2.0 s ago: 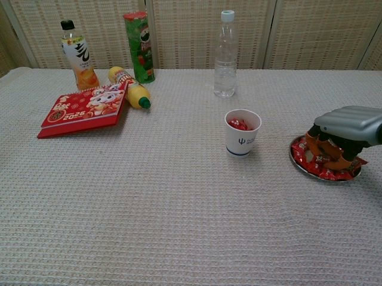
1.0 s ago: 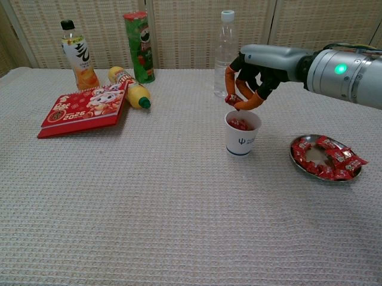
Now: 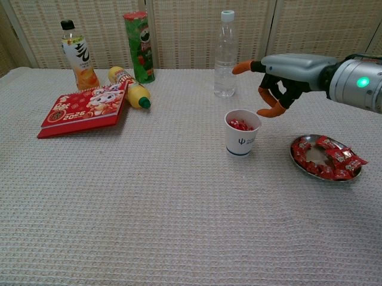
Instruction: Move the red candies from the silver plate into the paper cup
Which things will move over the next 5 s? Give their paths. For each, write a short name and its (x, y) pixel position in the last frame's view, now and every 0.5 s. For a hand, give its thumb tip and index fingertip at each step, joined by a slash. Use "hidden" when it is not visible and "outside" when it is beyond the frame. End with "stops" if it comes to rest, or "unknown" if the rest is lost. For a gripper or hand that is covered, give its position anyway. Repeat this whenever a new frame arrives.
red wrapped candy: (301, 146) (301, 146) (301, 146) (301, 147) (310, 151) (314, 152) (296, 122) (251, 99) (240, 119) stops
robot hand with orange fingertips: (257, 113)/(233, 72) (319, 134)/(299, 116) (316, 144)/(301, 132) (312, 152)/(299, 141) (316, 156)/(306, 146) (316, 158)/(309, 148) (296, 128)/(292, 119) (251, 106)/(247, 96) (244, 122)/(225, 101) (297, 121)/(278, 101) (315, 157)/(297, 142)

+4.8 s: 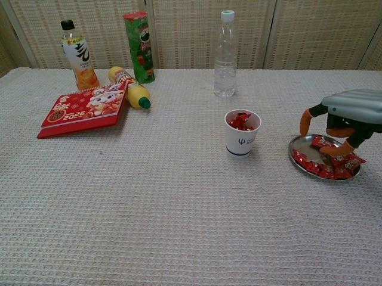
red wrapped candy: (300, 157) (302, 158) (309, 162) (314, 164) (317, 159) (314, 148) (290, 122) (247, 105) (239, 113) (246, 119) (246, 119)
red wrapped candy: (322, 142) (322, 142) (319, 143) (315, 143) (311, 143) stops
robot hand with orange fingertips: (320, 150)/(303, 135) (312, 166)/(292, 150) (317, 168)/(303, 156) (320, 168)/(311, 158) (321, 164)/(313, 155) (317, 152)/(311, 144) (292, 124)/(286, 115) (248, 107)/(243, 97) (241, 116)/(236, 106) (252, 116)/(236, 101) (299, 112)/(280, 94)

